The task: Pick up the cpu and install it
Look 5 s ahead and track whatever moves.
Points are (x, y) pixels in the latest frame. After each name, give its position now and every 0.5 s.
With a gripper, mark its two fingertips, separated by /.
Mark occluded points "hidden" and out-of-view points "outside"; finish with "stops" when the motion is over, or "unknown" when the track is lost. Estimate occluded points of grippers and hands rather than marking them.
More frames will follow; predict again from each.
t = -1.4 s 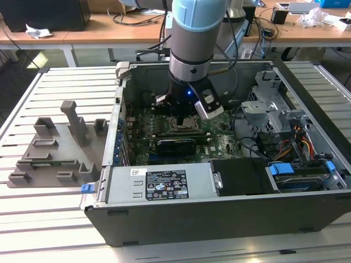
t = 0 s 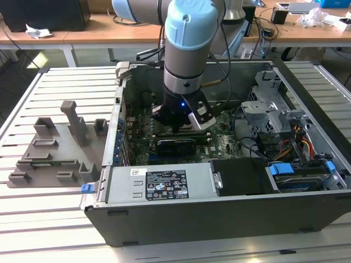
gripper: (177, 131)/(177, 131) (175, 134)/(174, 134) (172, 133)/(172, 133) stops

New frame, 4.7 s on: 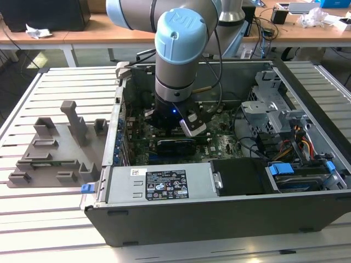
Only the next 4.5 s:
gripper: (170, 132)/(170, 133) (170, 132)/(170, 132) (170, 130)/(170, 130) (173, 125)/(173, 125) (183, 123)/(183, 123) (190, 121)/(190, 121) (192, 122)/(192, 122) (193, 124)/(192, 124) (193, 116)/(193, 116) (194, 109)/(194, 109)

